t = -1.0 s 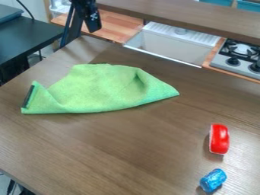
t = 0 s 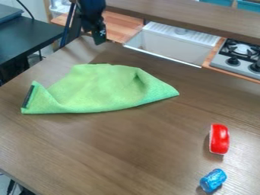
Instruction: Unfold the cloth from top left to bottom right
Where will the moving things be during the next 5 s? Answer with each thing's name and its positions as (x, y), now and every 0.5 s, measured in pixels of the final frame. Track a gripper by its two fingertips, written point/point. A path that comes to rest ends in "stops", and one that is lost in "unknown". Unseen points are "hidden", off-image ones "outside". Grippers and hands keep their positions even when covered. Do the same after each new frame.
black robot gripper: (100, 43)/(87, 31) (102, 50)/(90, 38) (104, 57)/(93, 44) (103, 60)/(93, 47) (102, 62)/(92, 48) (100, 65)/(91, 51) (100, 64)/(93, 57) (100, 64)/(95, 61) (101, 65)/(94, 61) stops

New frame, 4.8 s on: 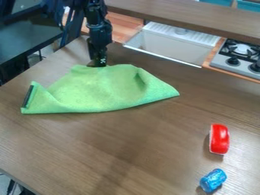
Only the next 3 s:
green cloth: (101, 89) (101, 89) (101, 88) (100, 87) (100, 91) (100, 99) (106, 120)
black robot gripper: (101, 66)/(92, 59) (100, 65)/(94, 63) (100, 64)/(95, 64) (101, 60)/(96, 61) (105, 75)/(100, 75) (105, 119)/(102, 122) (106, 160)/(104, 164)

